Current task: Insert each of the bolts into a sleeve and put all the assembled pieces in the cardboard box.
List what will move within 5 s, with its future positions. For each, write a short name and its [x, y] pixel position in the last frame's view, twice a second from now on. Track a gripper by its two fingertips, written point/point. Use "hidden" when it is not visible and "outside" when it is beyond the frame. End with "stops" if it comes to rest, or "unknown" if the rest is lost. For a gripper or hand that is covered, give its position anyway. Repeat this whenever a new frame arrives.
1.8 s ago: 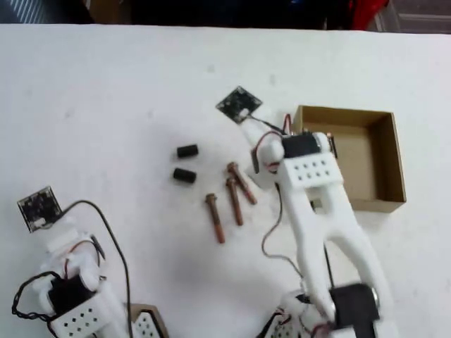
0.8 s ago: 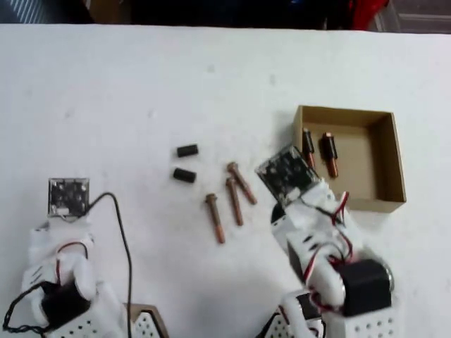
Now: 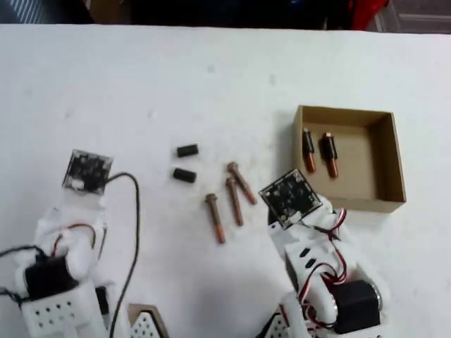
copper bolt: [216, 218] [216, 218] [216, 218] [216, 218] [216, 218] [216, 218] [216, 218] [216, 218] [218, 217] [216, 213] [207, 211]
left gripper: [91, 219]/[96, 220] [116, 209]/[121, 211] [140, 199]/[145, 200] [158, 187]/[164, 189] [181, 183]/[188, 187] [197, 193]/[205, 199] [203, 203]/[215, 211] [209, 199]/[231, 207] [212, 198]/[231, 203] [209, 194]/[222, 198] [202, 191]/[213, 196]
right gripper: [274, 204]/[285, 197] [268, 197]/[279, 192] [266, 195]/[278, 190] [269, 192]/[280, 188] stops

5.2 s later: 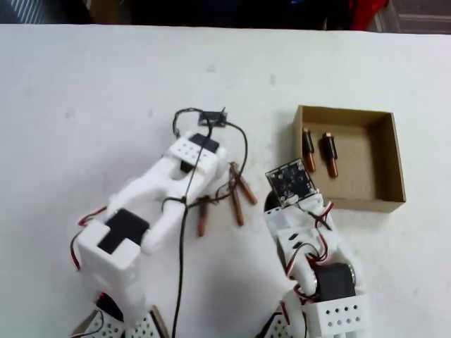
copper bolt: [204, 211] [198, 212] [185, 207] [172, 202] [159, 197] [159, 161] [160, 130] [183, 139] [187, 144] [192, 153] [195, 151]
black sleeve: hidden hidden hidden hidden [225, 182] [221, 168] [199, 175] stops
left gripper: [201, 192]/[211, 196] [197, 194]/[208, 199] [183, 188]/[194, 192] [169, 182]/[180, 186] [155, 176]/[166, 179] [151, 144]/[163, 147] [151, 112]/[166, 113] [175, 122]/[192, 124] [179, 127]/[195, 130] [185, 137]/[202, 140] [187, 134]/[204, 137]
right gripper: [271, 191]/[283, 187] [271, 191]/[283, 187] [253, 188]/[265, 182] [234, 185]/[247, 177] [216, 182]/[230, 173] [211, 168]/[227, 160] [189, 176]/[205, 165] stops

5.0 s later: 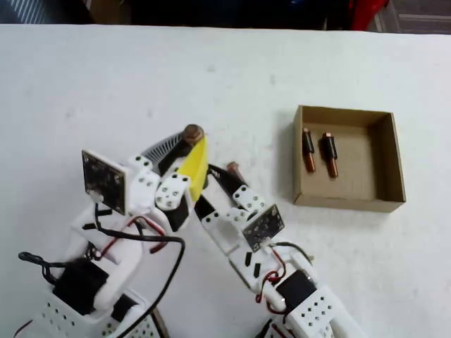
copper bolt: [195, 151] [196, 151] [196, 152] [195, 153] [195, 168] [199, 173] [201, 174] [203, 177] [204, 177] [226, 168] [238, 168]
black sleeve: [199, 175] [199, 175] [199, 175] [199, 175] [197, 177] [200, 175] [201, 175] [203, 176] [203, 176] [225, 166] [238, 167]
left gripper: [187, 134]/[204, 137] [188, 134]/[205, 137] [187, 135]/[204, 138] [187, 137]/[204, 139] [185, 156]/[202, 158] [189, 160]/[207, 161] [189, 161]/[233, 170] [176, 142]/[216, 153] [146, 131]/[160, 135] [120, 156]/[125, 157] [113, 173]/[118, 174]
right gripper: [190, 176]/[206, 165] [190, 176]/[206, 165] [190, 176]/[206, 165] [190, 176]/[206, 165] [187, 178]/[204, 168] [190, 175]/[207, 165] [192, 175]/[209, 164] [192, 175]/[210, 164] [192, 175]/[210, 164] [215, 163]/[233, 154] [228, 163]/[245, 156]

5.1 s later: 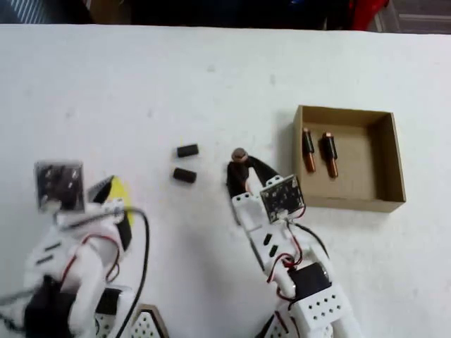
copper bolt: [240, 168] [240, 169] [274, 163] [307, 148] [323, 143] [331, 149] [336, 155] [328, 157] [330, 158] hidden [330, 158]
black sleeve: [240, 168] [240, 169] [275, 161] [306, 144] hidden hidden hidden hidden hidden hidden [330, 151]
copper bolt in black sleeve: [330, 154] [330, 154] [330, 154] hidden hidden hidden [324, 155] [314, 156] hidden [316, 156] [316, 156]
left gripper: [113, 176]/[117, 177] [108, 182]/[111, 183] [108, 194]/[113, 196] [117, 209]/[122, 210] [120, 216]/[125, 217] [121, 219]/[126, 219] [122, 221]/[127, 222] [122, 221]/[127, 222] [122, 221]/[127, 222] [114, 221]/[119, 222] [107, 222]/[111, 222]
right gripper: [230, 164]/[247, 157] [230, 164]/[247, 157] [266, 154]/[284, 148] [298, 138]/[315, 134] [314, 133]/[330, 131] [322, 140]/[337, 140] [327, 146]/[342, 147] [316, 146]/[336, 148] [297, 146]/[315, 144] [240, 157]/[256, 148] [195, 175]/[207, 162]

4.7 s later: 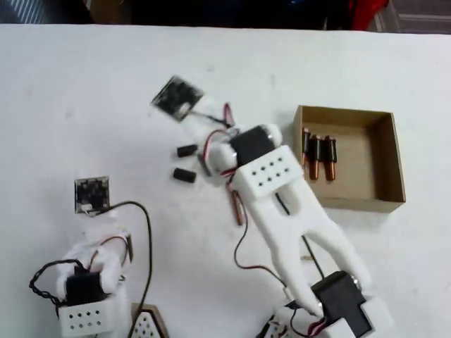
right gripper: [209, 168]/[223, 156] [185, 180]/[197, 166] [182, 182]/[193, 167] [180, 184]/[190, 168] [180, 181]/[188, 169] [189, 180]/[197, 168] [219, 179]/[228, 170] [245, 183]/[254, 175] [247, 203]/[257, 195] [262, 201]/[272, 194] [262, 207]/[272, 200]

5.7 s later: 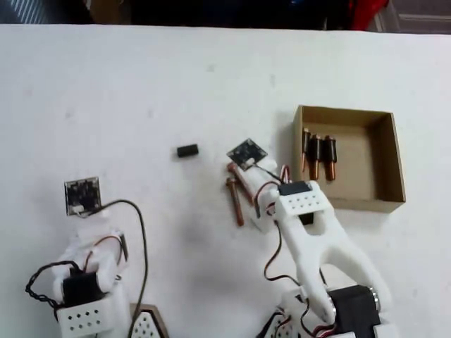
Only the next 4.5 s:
left gripper: [104, 223]/[109, 222] [104, 223]/[109, 222] [104, 223]/[109, 222] [104, 223]/[109, 222] [104, 223]/[109, 222] [104, 223]/[109, 222] [100, 220]/[105, 220] [106, 219]/[111, 218] [114, 211]/[119, 211] [121, 205]/[126, 205]
right gripper: [263, 215]/[273, 208] [264, 213]/[273, 205] [264, 210]/[274, 203] [265, 207]/[275, 200] [268, 200]/[278, 193] [278, 202]/[289, 196] [283, 201]/[294, 196] [284, 199]/[296, 194] [286, 201]/[298, 198] [295, 201]/[307, 199]

